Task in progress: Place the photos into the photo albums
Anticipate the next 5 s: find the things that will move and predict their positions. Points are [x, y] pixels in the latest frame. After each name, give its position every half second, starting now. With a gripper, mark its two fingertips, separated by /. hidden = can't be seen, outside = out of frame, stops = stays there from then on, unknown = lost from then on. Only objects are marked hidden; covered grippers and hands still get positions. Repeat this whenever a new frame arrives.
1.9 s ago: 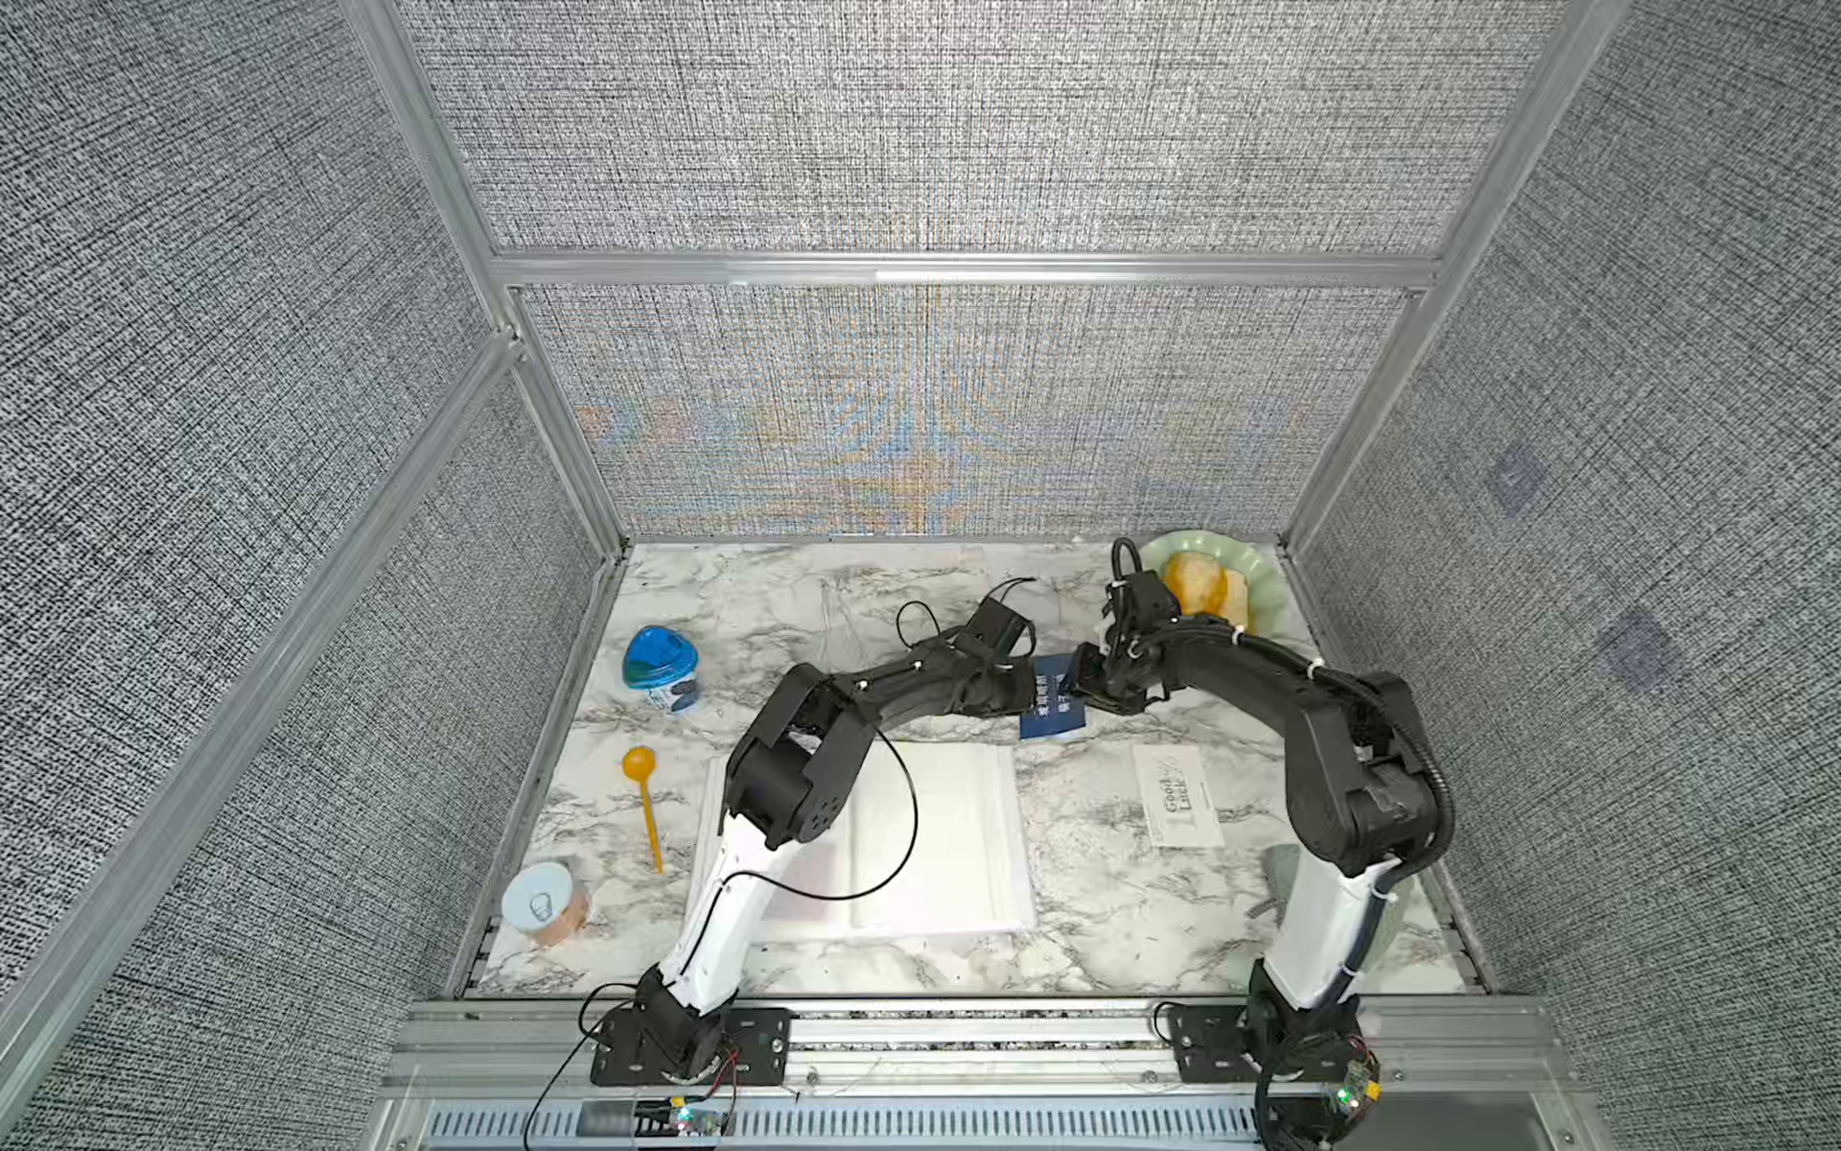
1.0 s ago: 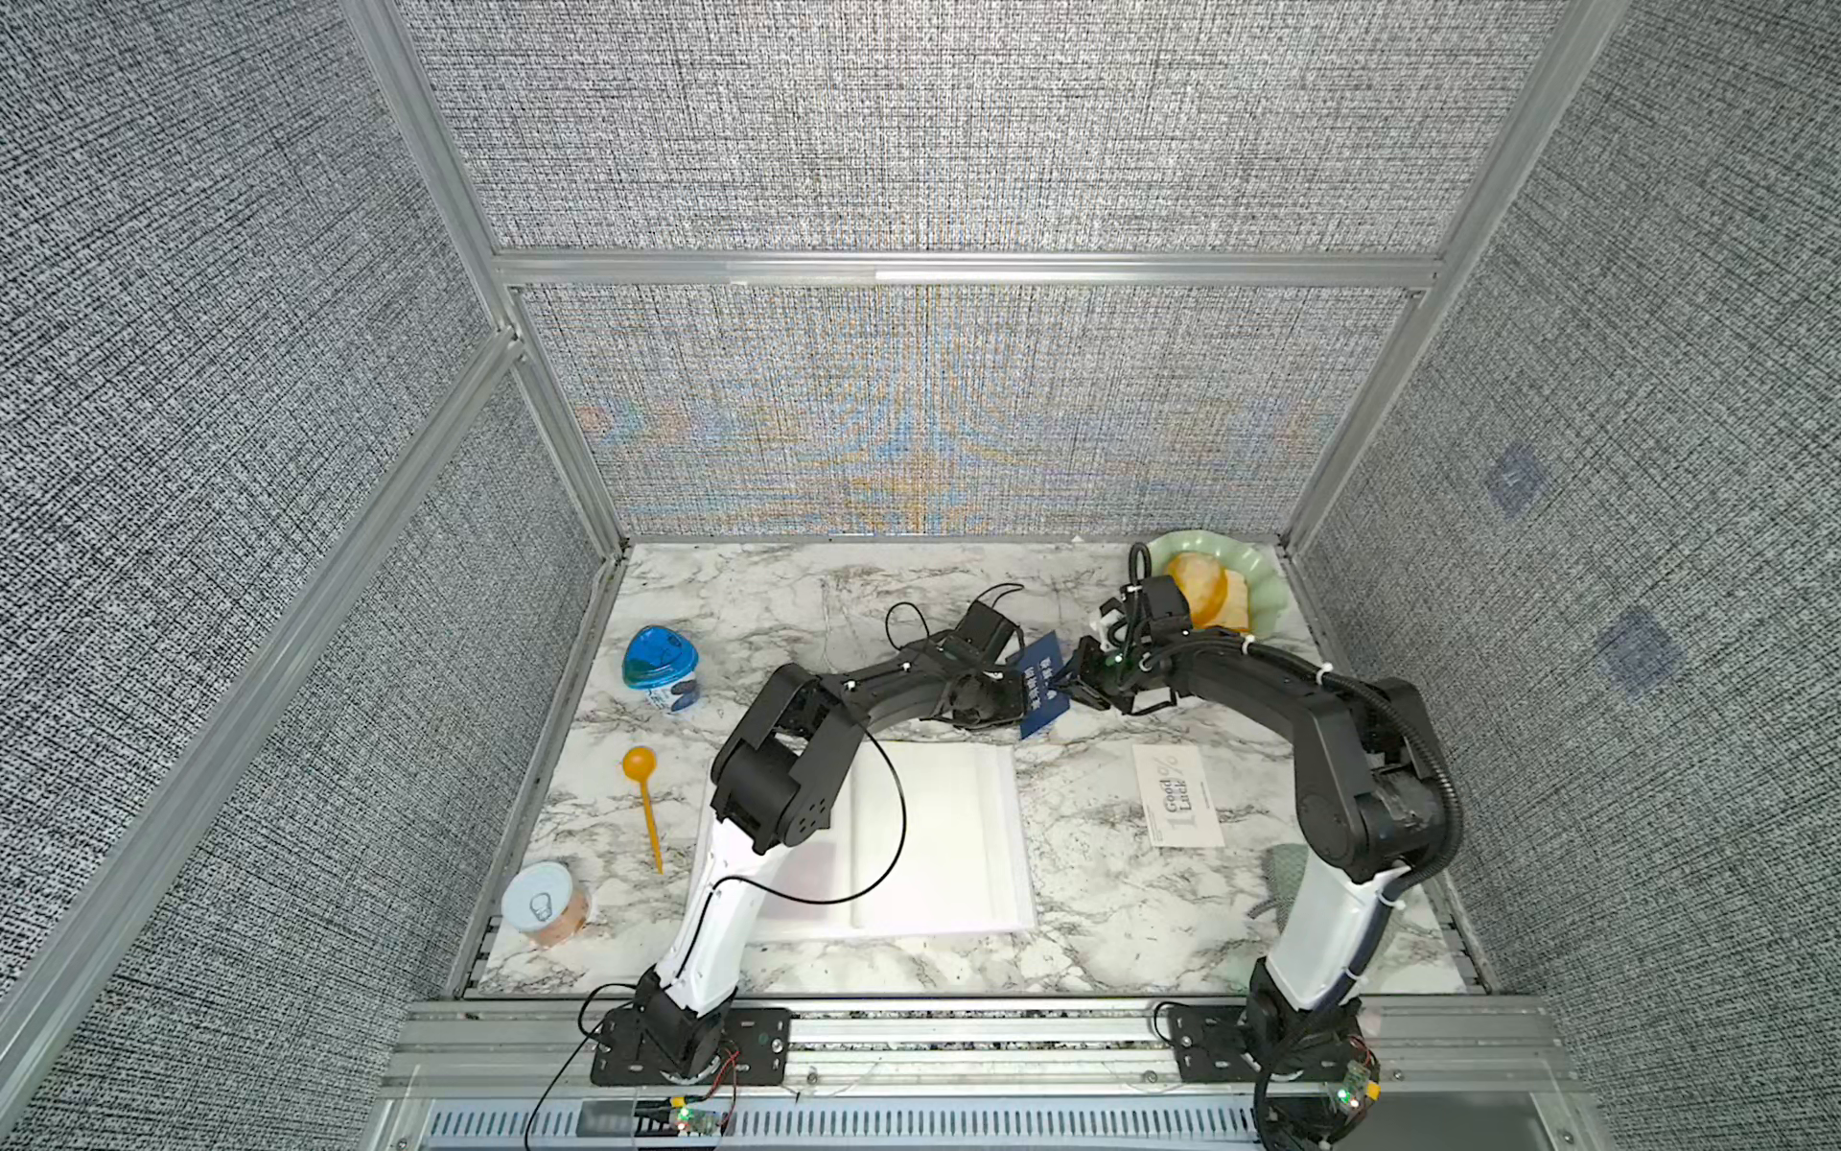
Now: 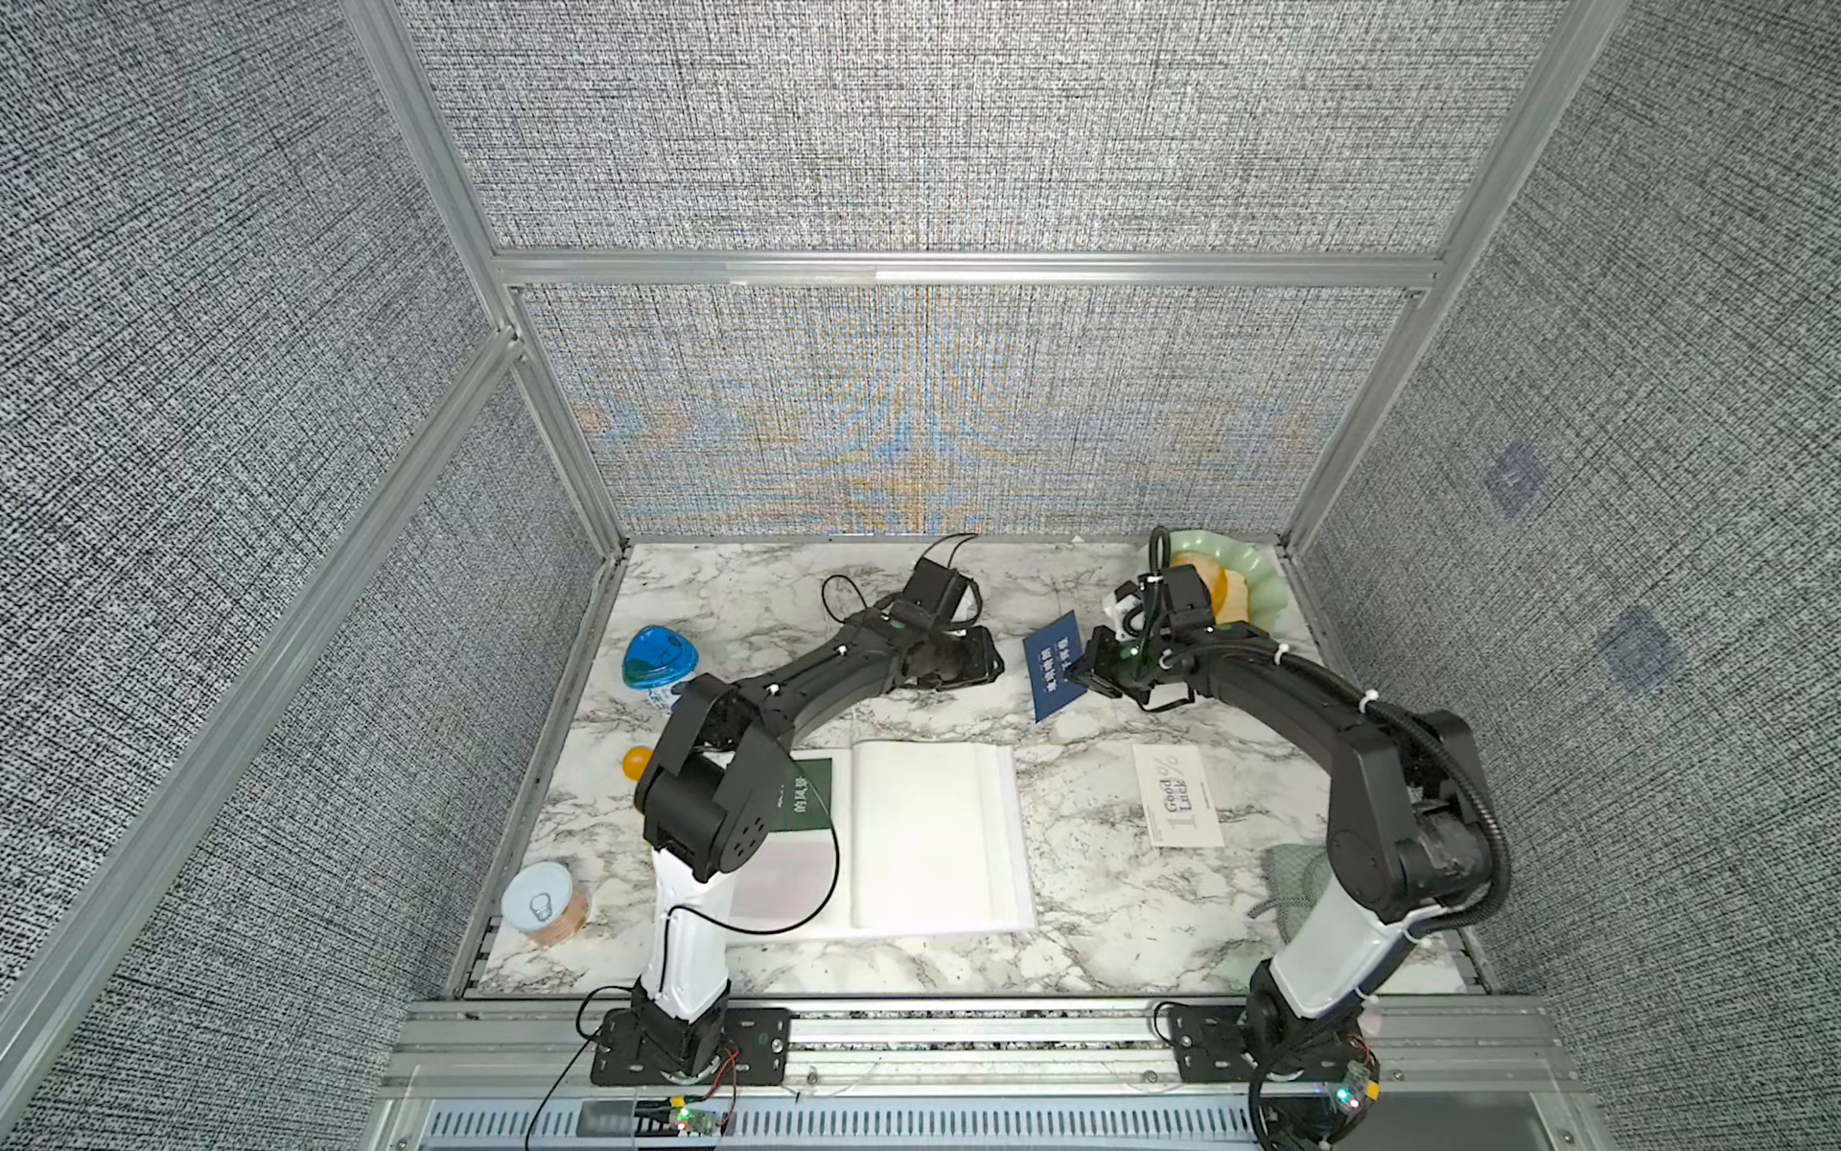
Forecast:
blue photo card with white text: [1056, 665] [1044, 696] [1010, 737] [1001, 740] [984, 748] [975, 741] [916, 716] [883, 711] stops
robot's left gripper: [980, 671]/[1004, 666] [949, 699]/[984, 693] [961, 717]/[984, 713] [953, 719]/[973, 715] [961, 717]/[972, 714] [963, 712]/[963, 712] [891, 692]/[891, 692] [854, 697]/[854, 697] [844, 698]/[844, 698] [842, 701]/[842, 701] [831, 706]/[841, 691]
robot's right gripper: [1066, 674]/[1066, 674] [1058, 706]/[1059, 706] [1024, 746]/[1025, 746] [1015, 749]/[1015, 749] [998, 756]/[998, 756] [1002, 747]/[1004, 749] [1005, 739]/[1014, 747] [959, 730]/[972, 742] [916, 725]/[929, 738] [887, 718]/[891, 723] [898, 710]/[898, 711]

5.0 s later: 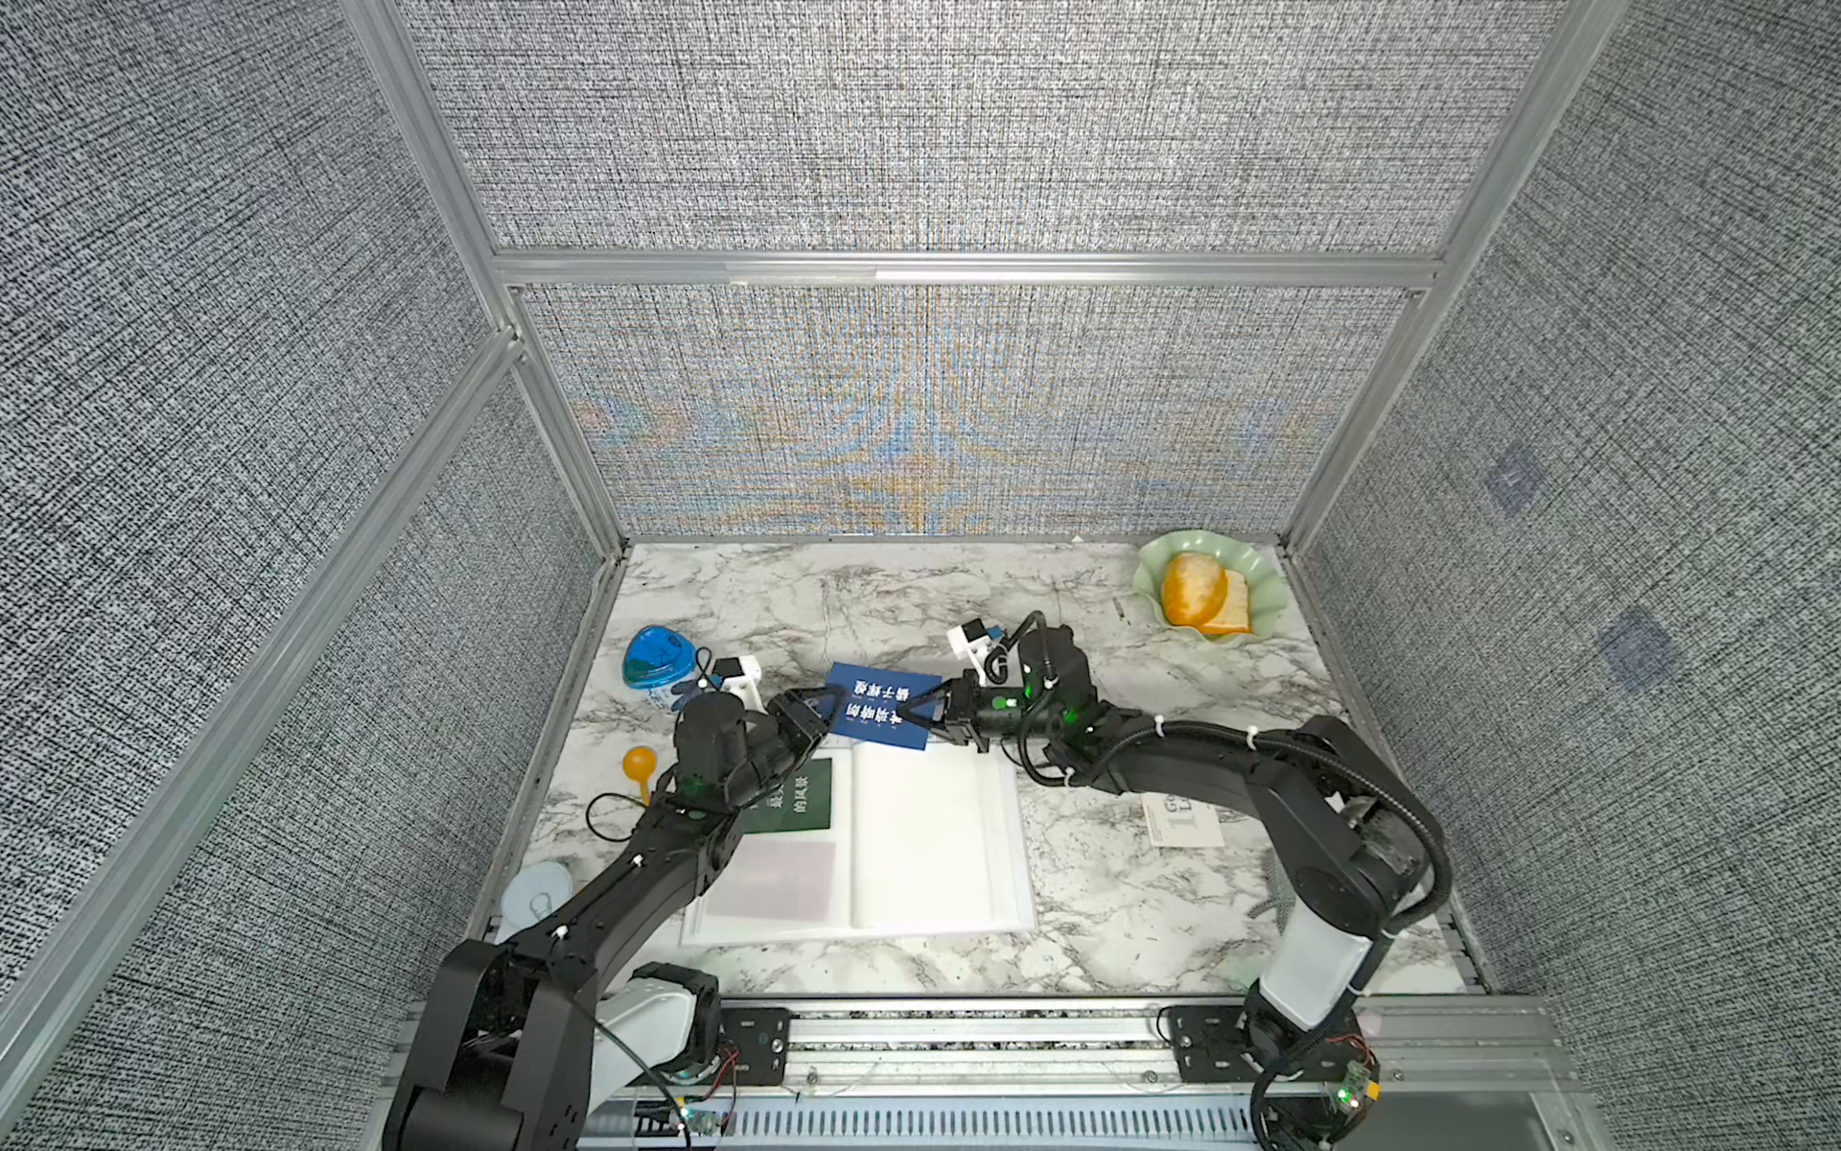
blue photo card with white text: [880, 708] [897, 745] [887, 792] [879, 828] [879, 844] [878, 852] [873, 860] [869, 867] [854, 872] [849, 872] [837, 877]
robot's left gripper: [831, 706]/[841, 691] [762, 761]/[783, 744] [731, 816]/[752, 799] [728, 815]/[749, 800] [733, 807]/[754, 794] [732, 802]/[754, 789] [730, 803]/[752, 789] [728, 804]/[750, 791] [726, 810]/[748, 797] [716, 818]/[738, 804] [714, 820]/[736, 806]
robot's right gripper: [898, 710]/[898, 711] [915, 747]/[915, 747] [896, 812]/[897, 812] [893, 824]/[893, 824] [890, 840]/[891, 840] [893, 844]/[894, 844] [892, 851]/[893, 851] [897, 861]/[898, 861] [882, 864]/[883, 864] stops

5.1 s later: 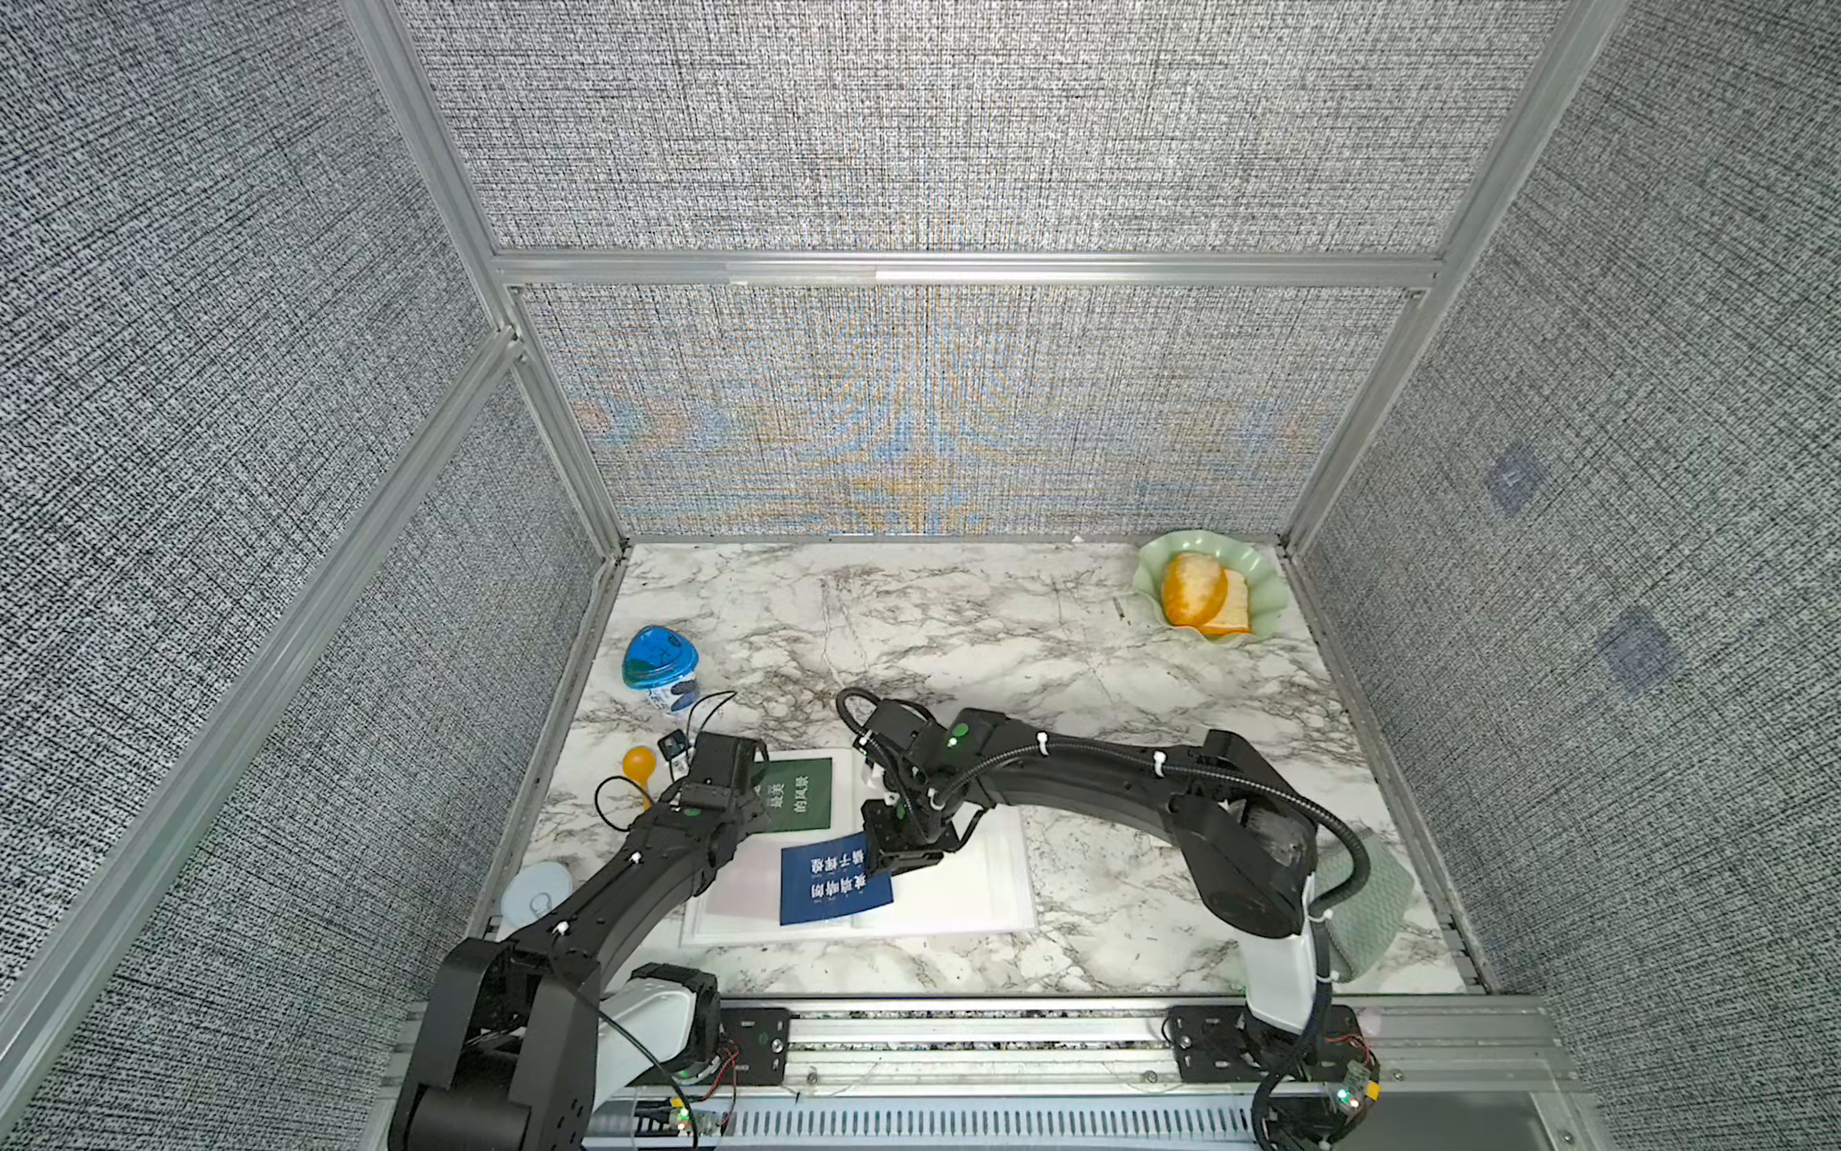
blue photo card with white text: [834, 878] [800, 881] [771, 878] stops
robot's left gripper: [714, 820]/[736, 806] [715, 820]/[736, 806] [715, 820]/[737, 806] [715, 818]/[737, 804] [758, 785]/[781, 773] [878, 758]/[902, 756] [908, 787]/[931, 787] [896, 785]/[919, 786] [870, 788]/[892, 789] stops
robot's right gripper: [867, 872]/[888, 870] [834, 884]/[854, 881] [810, 889]/[830, 888] [837, 866]/[857, 865] [916, 824]/[936, 824] [979, 783]/[998, 786] [984, 781]/[1003, 785] [979, 782]/[999, 785] [943, 785]/[962, 787] [920, 798]/[939, 801] [921, 811]/[940, 814]

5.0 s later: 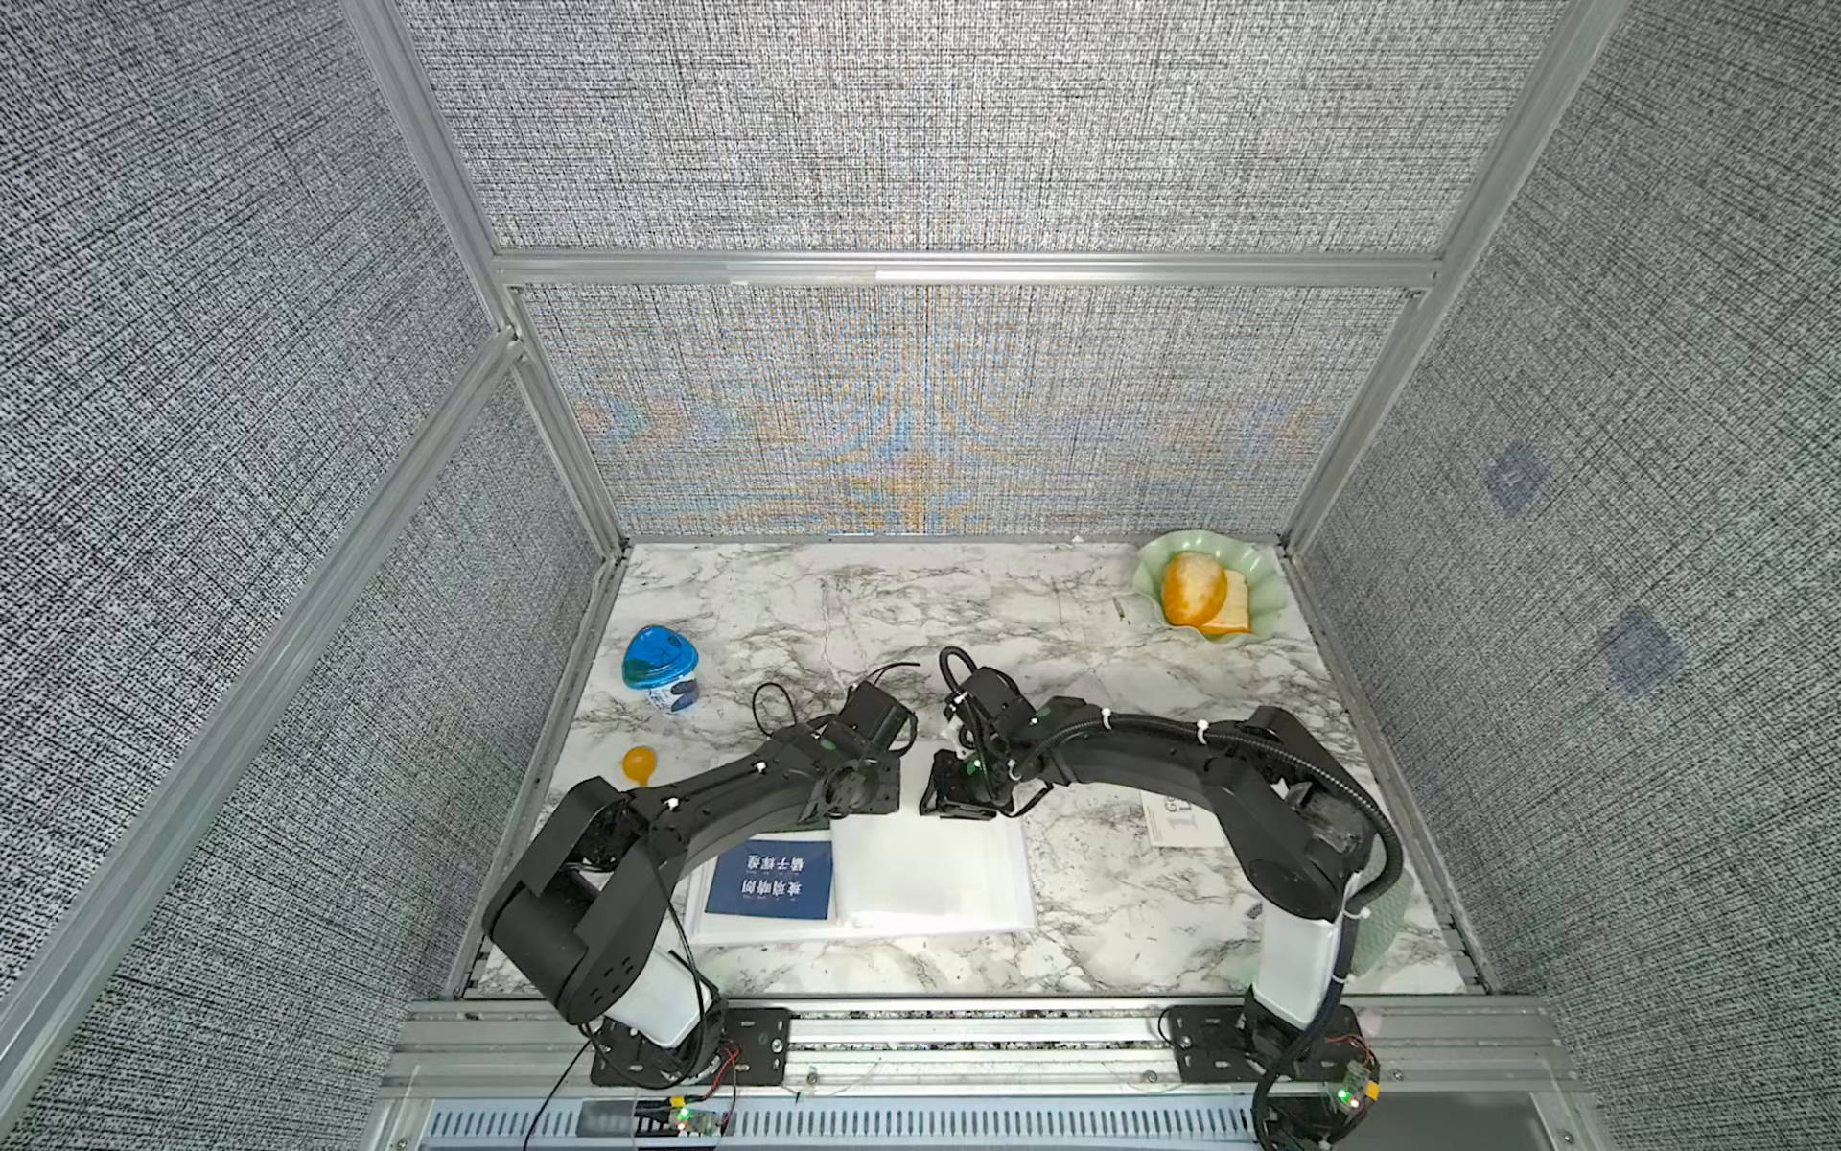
robot's left gripper: [862, 789]/[884, 789] [855, 790]/[877, 790] [842, 786]/[864, 785] [837, 782]/[858, 781] [895, 798]/[916, 800] [879, 814]/[899, 815] [870, 815]/[891, 815] [868, 815]/[889, 815] [866, 815]/[887, 815] [855, 808]/[877, 808] [789, 761]/[813, 756]
robot's right gripper: [921, 810]/[940, 814] [910, 810]/[929, 814] [893, 803]/[910, 809] [899, 791]/[917, 796] [946, 801]/[965, 805] [948, 806]/[968, 810] [938, 814]/[958, 818] [939, 813]/[960, 815] [923, 824]/[943, 827] [905, 816]/[923, 820] [834, 787]/[852, 790]

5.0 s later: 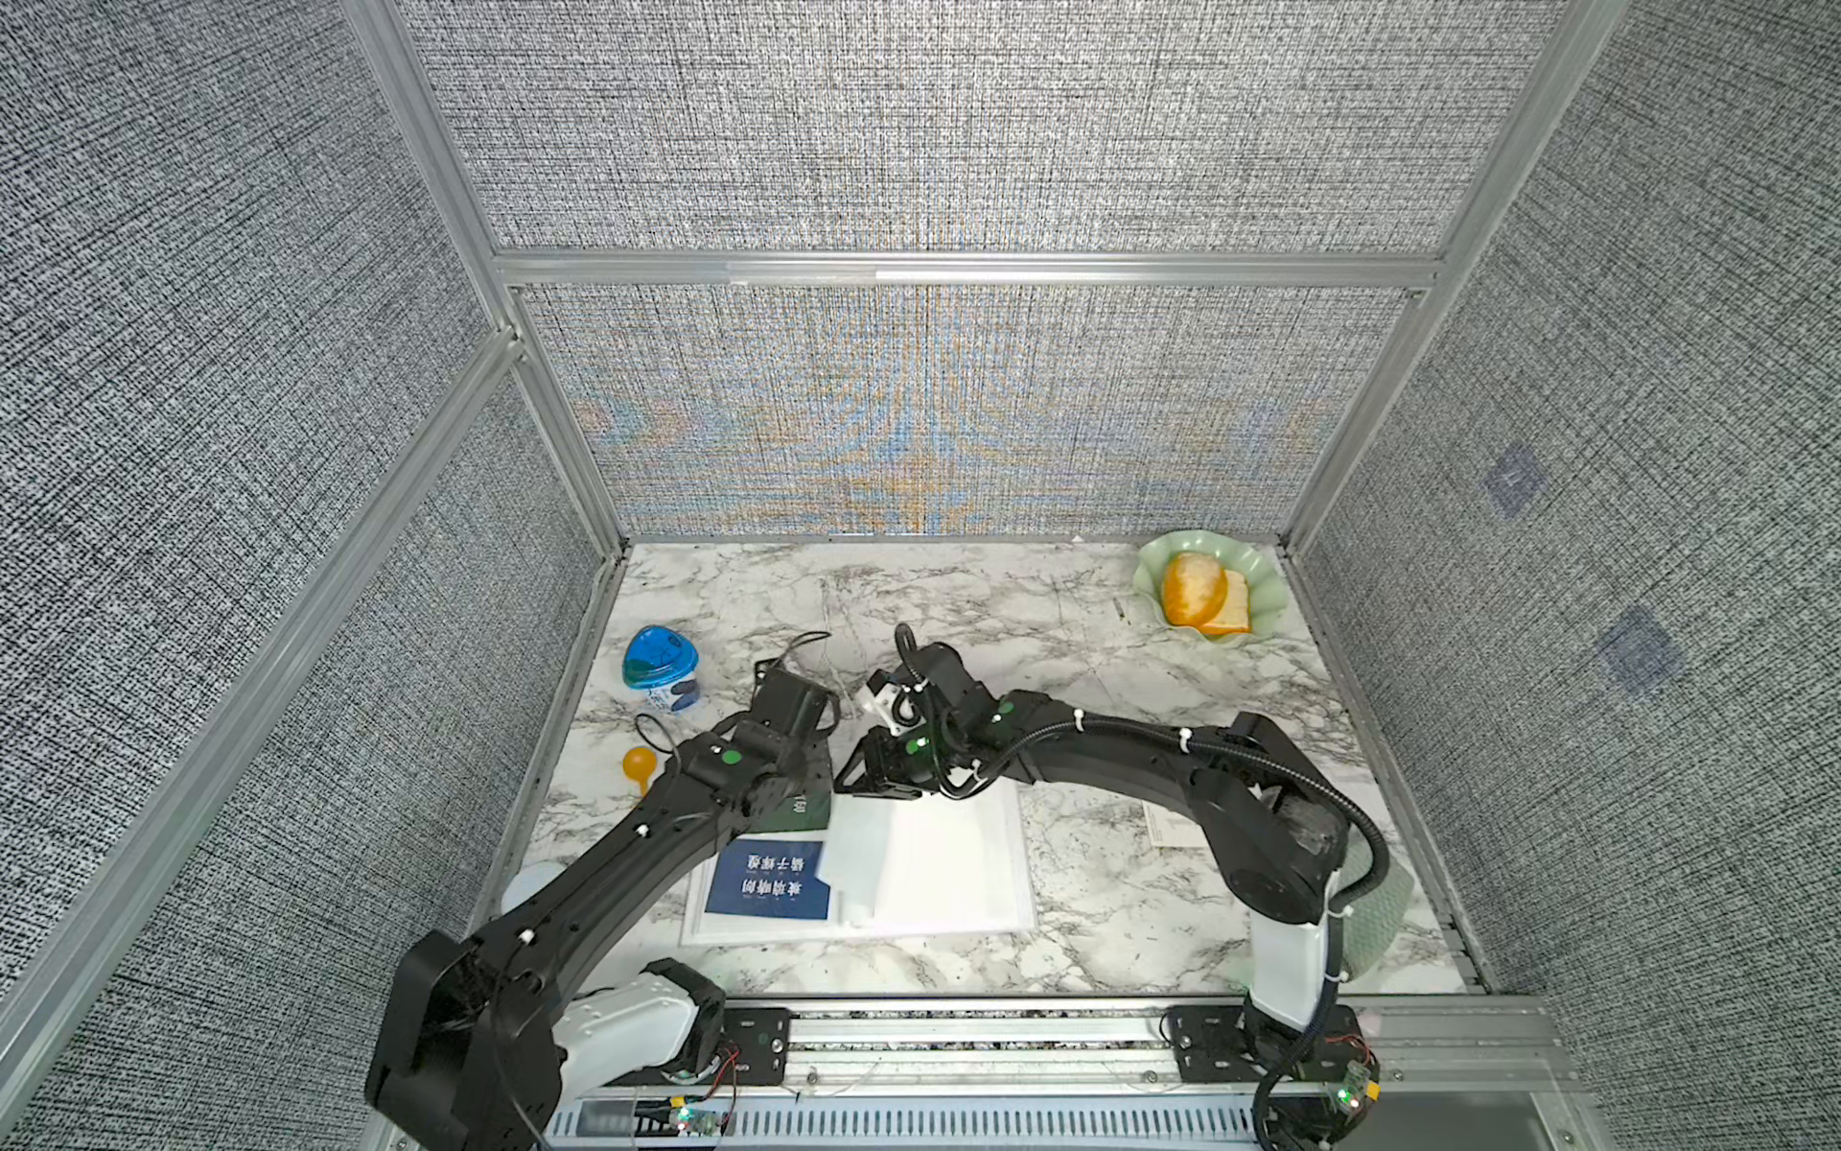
white Good Luck card: [1177, 794] hidden hidden hidden [1177, 794] [1177, 794] [1177, 794] [1171, 791] [1151, 788] [1128, 783] [1110, 791]
robot's left gripper: [789, 761]/[813, 757] [713, 732]/[739, 724] [739, 727]/[766, 721] [884, 715]/[914, 716] [1027, 729]/[1066, 738] [1076, 762]/[1108, 772] [1092, 772]/[1121, 782] [1105, 772]/[1132, 780] [1093, 761]/[1114, 766] [1090, 760]/[1108, 764] [1080, 760]/[1095, 763]
robot's right gripper: [835, 787]/[852, 790] [763, 799]/[781, 801] [821, 783]/[840, 784] [1005, 753]/[1037, 760] [1138, 756]/[1177, 774] [1183, 796]/[1222, 823] [1183, 796]/[1221, 823] [1167, 779]/[1204, 802] [1149, 773]/[1188, 793] [1134, 784]/[1158, 796] [1118, 794]/[1140, 808]

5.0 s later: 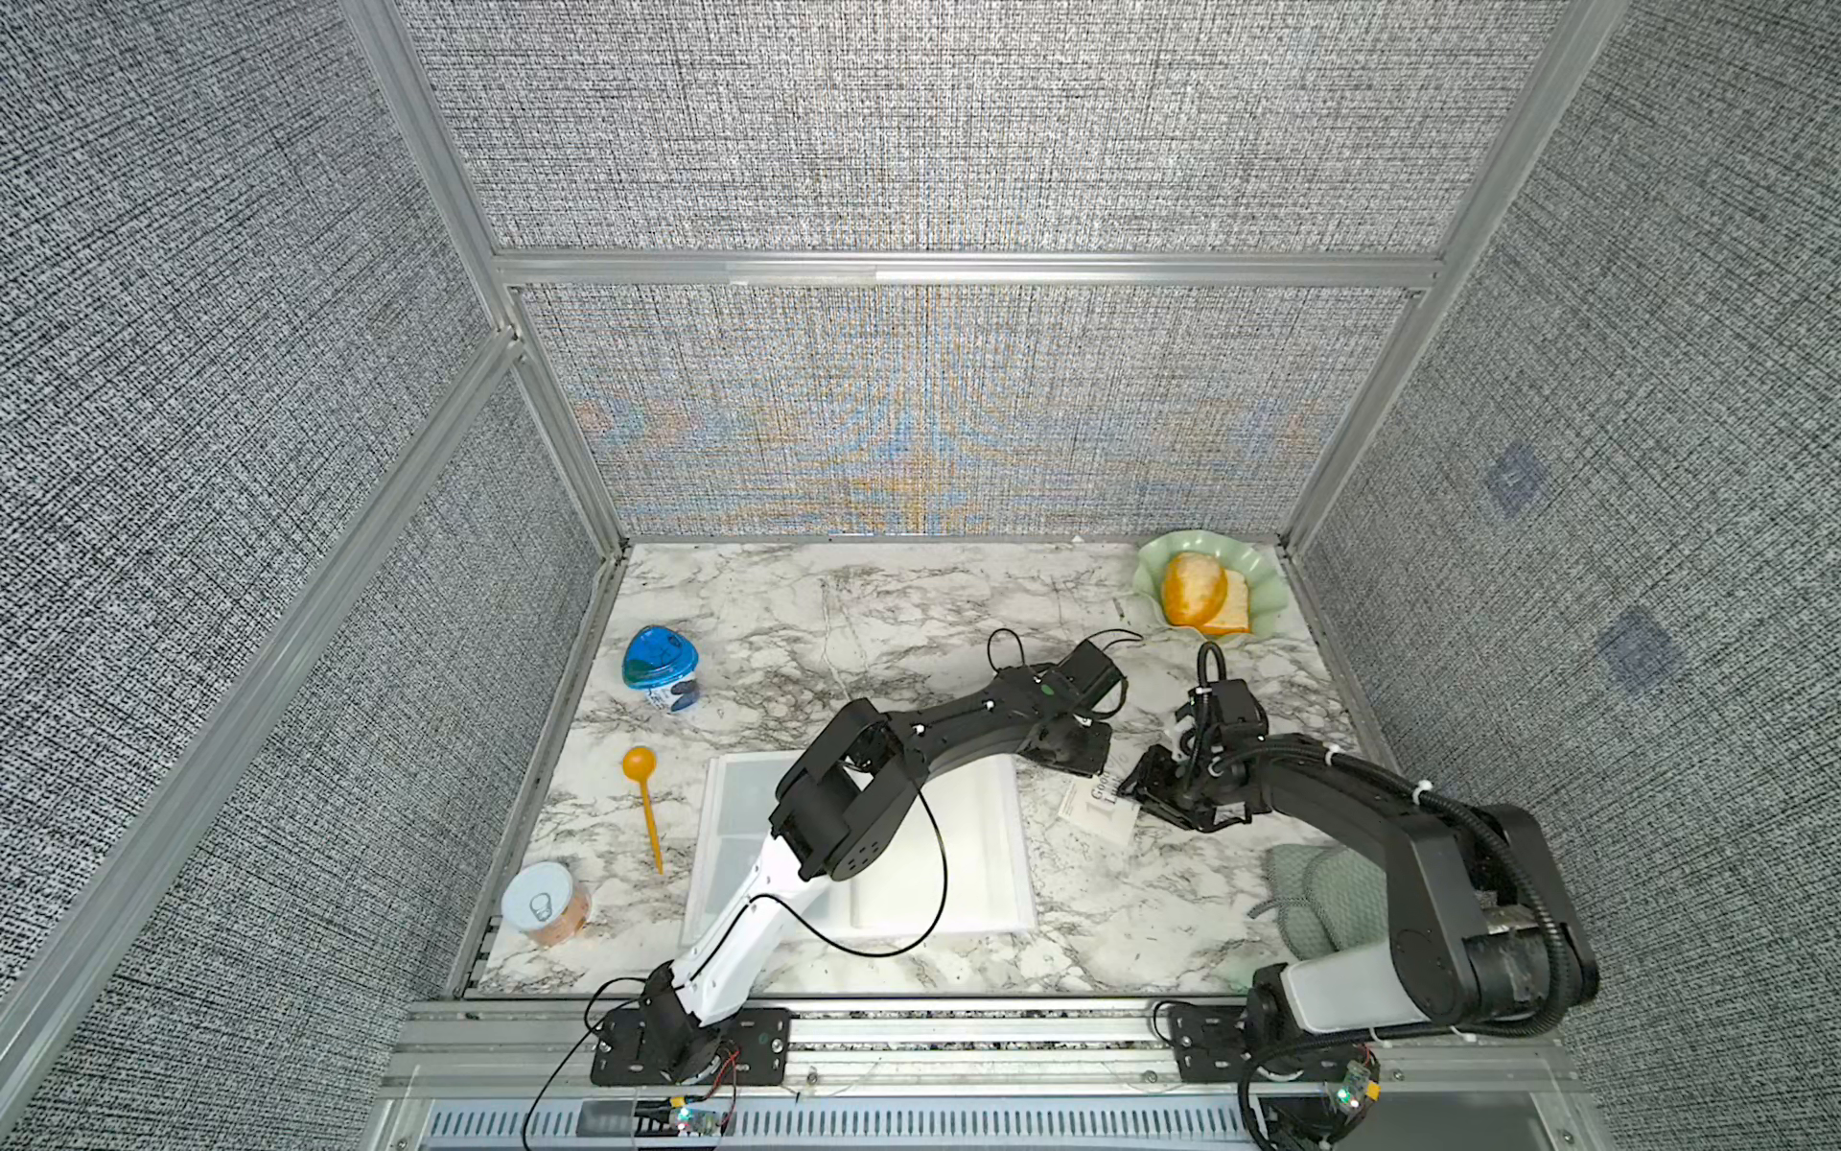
white Good Luck card: [1110, 791] [1108, 791] [1104, 790] [1101, 789] [1100, 790] [1098, 790] [1092, 787] [1089, 779] [1087, 766] [1085, 742] [1015, 751]
robot's left gripper: [1080, 760]/[1095, 763] [1077, 763]/[1091, 766] [1070, 767]/[1084, 770] [1066, 773]/[1080, 776] [1066, 775]/[1079, 777] [1065, 779]/[1078, 781] [1061, 778]/[1074, 781] [1059, 779]/[1072, 781] [1061, 781]/[1074, 783] [1015, 742]/[1048, 742] [954, 737]/[976, 731]
robot's right gripper: [1118, 794]/[1140, 808] [1119, 783]/[1140, 798] [1121, 795]/[1149, 814] [1105, 785]/[1132, 804] [1105, 766]/[1132, 786] [1105, 789]/[1132, 809] [1098, 779]/[1124, 798] [1090, 767]/[1113, 785] [1091, 773]/[1092, 775] [1088, 745]/[1088, 746] [1022, 755]/[1022, 755]

